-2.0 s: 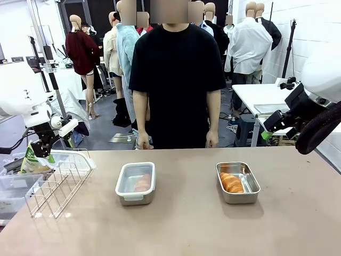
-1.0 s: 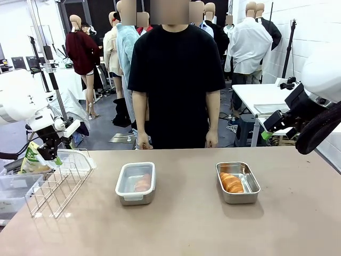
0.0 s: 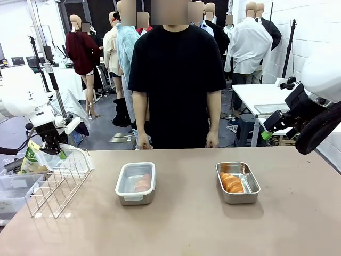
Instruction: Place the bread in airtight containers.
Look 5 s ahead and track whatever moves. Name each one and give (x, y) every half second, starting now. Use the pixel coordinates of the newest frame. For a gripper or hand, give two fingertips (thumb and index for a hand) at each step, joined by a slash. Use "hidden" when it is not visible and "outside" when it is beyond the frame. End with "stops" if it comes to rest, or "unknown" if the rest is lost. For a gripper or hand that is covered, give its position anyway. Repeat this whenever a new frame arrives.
clear plastic lid with white rim: (64, 158) (63, 157) (56, 143) (60, 133) (101, 113) (132, 100) (168, 90) (165, 84) stops
hand on the left: (148, 148)/(143, 151) (148, 148)/(143, 151) (148, 148)/(143, 151) (148, 148)/(143, 151) (148, 148)/(143, 151) (148, 148)/(143, 151) (149, 148)/(144, 151) (149, 148)/(144, 151) (149, 148)/(144, 151) (150, 112)/(147, 117) (134, 76)/(145, 88)
hand on the right: (207, 146)/(212, 149) (208, 147)/(212, 149) (208, 147)/(212, 149) (207, 147)/(212, 149) (207, 147)/(212, 149) (208, 147)/(212, 149) (208, 147)/(213, 149) (208, 147)/(213, 149) (208, 147)/(212, 149) (204, 112)/(202, 121) (186, 84)/(181, 99)
robot's left gripper: (63, 159)/(64, 158) (62, 157)/(63, 156) (55, 142)/(57, 141) (56, 133)/(57, 131) (98, 112)/(99, 111) (128, 97)/(129, 96) (161, 86)/(162, 85) (158, 81)/(159, 80) stops

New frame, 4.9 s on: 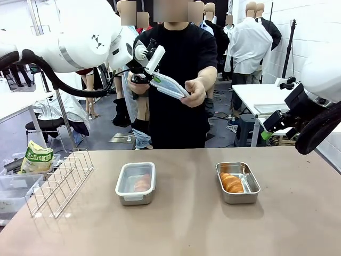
clear plastic lid with white rim: (166, 85) (166, 85) (166, 85) (166, 85) (166, 85) (166, 85) (167, 85) (167, 85) (168, 86) (188, 98) (226, 142)
hand on the left: (133, 76)/(145, 88) (135, 76)/(145, 87) (139, 75)/(149, 85) (139, 75)/(149, 85) (137, 76)/(148, 85) (138, 76)/(148, 86) (139, 76)/(148, 86) (139, 76)/(148, 86) (140, 77)/(149, 86) (162, 91)/(167, 100) (205, 137)/(202, 145)
hand on the right: (187, 85)/(182, 100) (180, 83)/(181, 95) (179, 82)/(180, 95) (179, 82)/(180, 95) (179, 82)/(180, 95) (180, 83)/(181, 95) (180, 83)/(181, 95) (181, 83)/(182, 95) (182, 83)/(183, 94) (203, 94)/(206, 106) (243, 137)/(251, 148)
robot's left gripper: (159, 82)/(160, 81) (159, 82)/(160, 81) (158, 82)/(159, 81) (158, 82)/(159, 81) (158, 82)/(159, 80) (157, 85)/(163, 76) (153, 87)/(165, 69) stops

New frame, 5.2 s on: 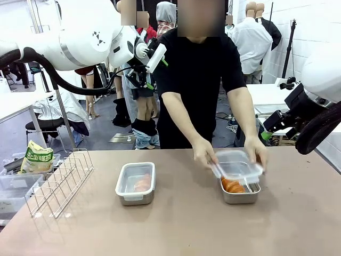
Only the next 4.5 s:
clear plastic lid with white rim: (236, 166) (238, 176) stops
hand on the left: (217, 162)/(211, 169) (220, 170)/(212, 179) (220, 171)/(215, 181) (225, 157)/(217, 171) (230, 147)/(226, 157) (206, 144)/(200, 153) (149, 144)/(145, 150) (140, 144)/(135, 150) (142, 145)/(137, 150) (144, 146)/(139, 150)
hand on the right: (253, 161)/(264, 171) (255, 174)/(266, 184) (253, 176)/(260, 180) (243, 180)/(255, 192) (227, 177)/(241, 192) (218, 159)/(233, 170) (203, 140)/(208, 145) (201, 138)/(204, 142) (202, 141)/(205, 145) (202, 143)/(206, 147)

